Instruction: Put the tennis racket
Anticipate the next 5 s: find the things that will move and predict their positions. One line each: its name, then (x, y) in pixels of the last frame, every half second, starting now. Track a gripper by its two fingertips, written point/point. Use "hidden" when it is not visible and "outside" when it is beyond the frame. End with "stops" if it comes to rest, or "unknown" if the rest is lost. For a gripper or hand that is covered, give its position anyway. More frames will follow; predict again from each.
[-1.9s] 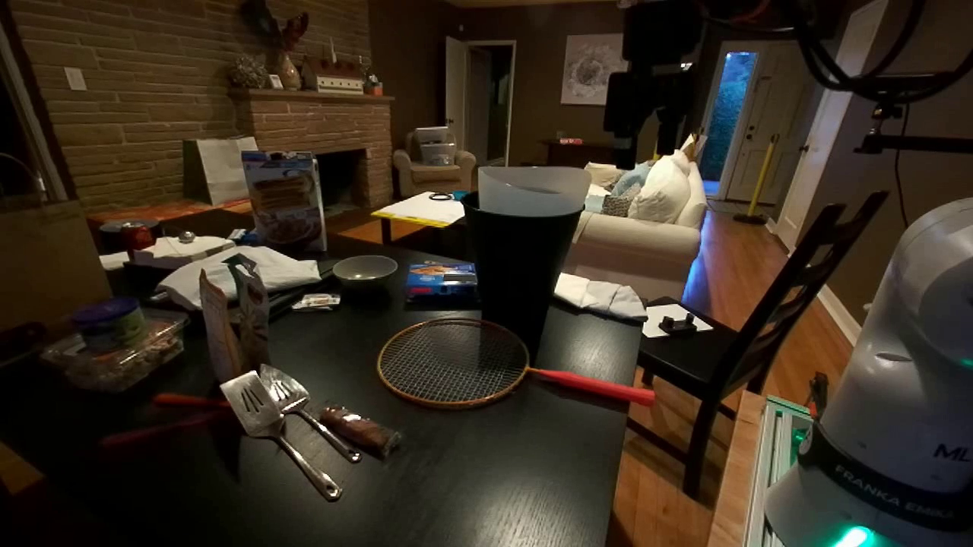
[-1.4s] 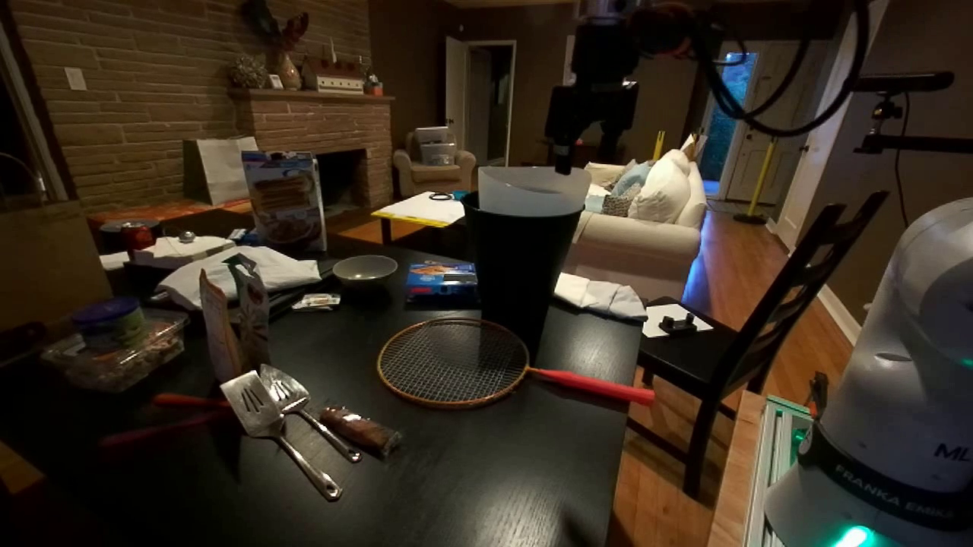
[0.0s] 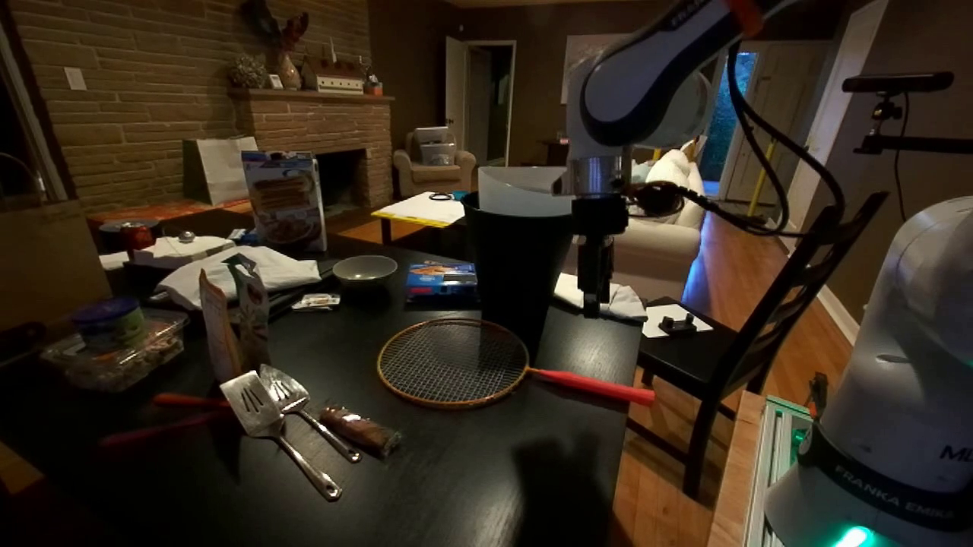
racket with red handle: (477, 368) (477, 368) (477, 368) (477, 368) (477, 368) (477, 368) (467, 361) (412, 367) (403, 343) (411, 325) (427, 367)
large slotted metal spatula: (271, 424) (271, 424) (271, 424) (271, 424) (271, 424) (271, 424) (271, 424) (263, 436) stops
slotted metal serving spoon: (299, 406) (299, 406) (299, 406) (299, 406) (299, 406) (299, 406) (299, 406) (285, 415) stops
gripper: (603, 300)/(592, 315) (607, 324)/(602, 350) (613, 346)/(608, 373) (599, 358)/(590, 385) (588, 347)/(578, 377) (577, 368)/(568, 391) (568, 375)/(563, 385) (509, 373)/(506, 383) (488, 336)/(483, 345) (486, 310)/(479, 319) (525, 379)/(520, 387)

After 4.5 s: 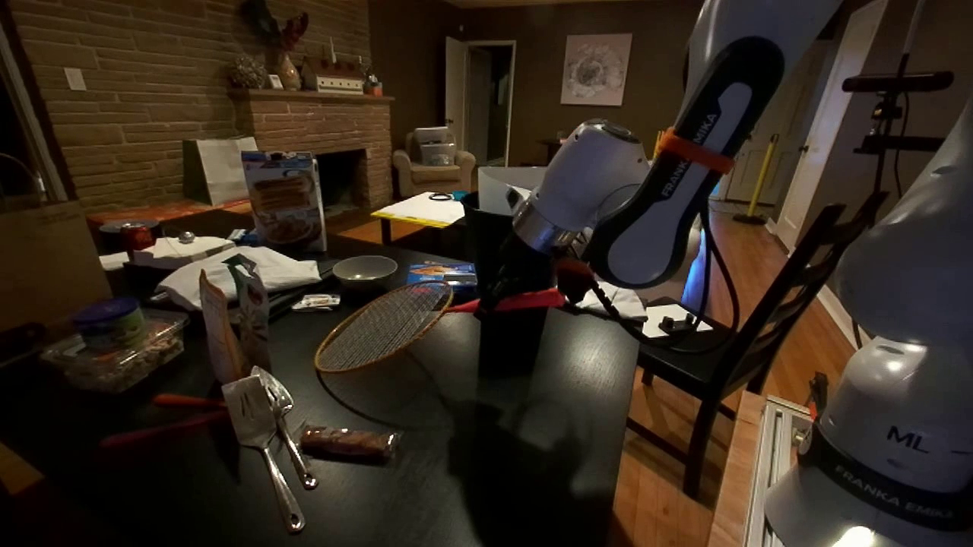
racket with red handle: (411, 322) (426, 366) (448, 381) (448, 381) (448, 381) (448, 381) (448, 381) (448, 381) (448, 370) (445, 324) (428, 265)
gripper: (485, 309)/(478, 318) (522, 374)/(517, 383) (551, 396)/(545, 408) (551, 382)/(539, 406) (555, 382)/(544, 407) (563, 372)/(548, 399) (564, 371)/(549, 397) (566, 378)/(553, 402) (557, 398)/(552, 408) (546, 360)/(540, 368) (524, 307)/(519, 315)

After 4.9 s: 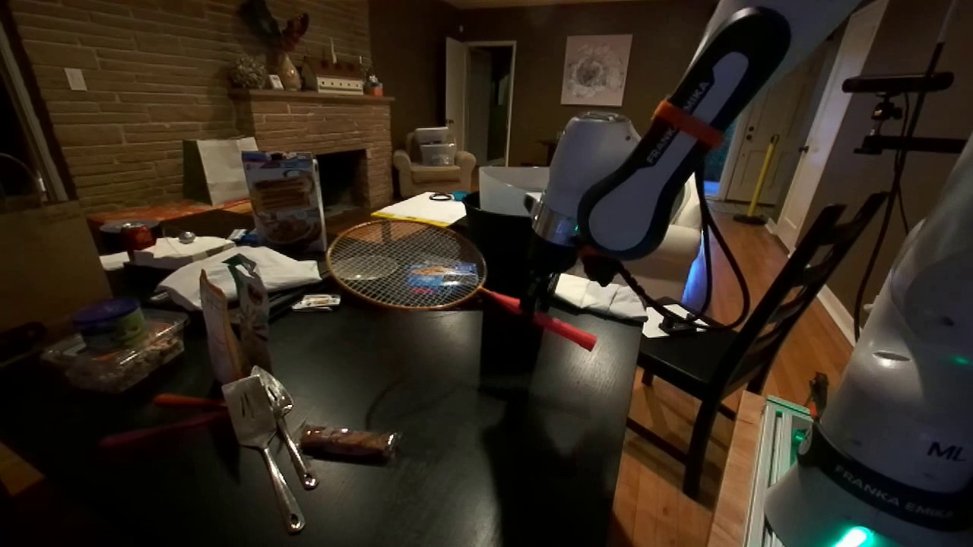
racket with red handle: (430, 275) (415, 200) (400, 125) (459, 36) (518, 9) (521, 9) (506, 23) (492, 60) (496, 86) (499, 96) (504, 111)
gripper: (529, 312)/(524, 320) (498, 243)/(493, 251) (506, 194)/(500, 201) (522, 116)/(512, 120) (567, 78)/(557, 82) (565, 83)/(555, 87) (546, 111)/(535, 113) (512, 158)/(501, 160) (530, 172)/(519, 173) (521, 188)/(511, 190) (533, 192)/(522, 193)

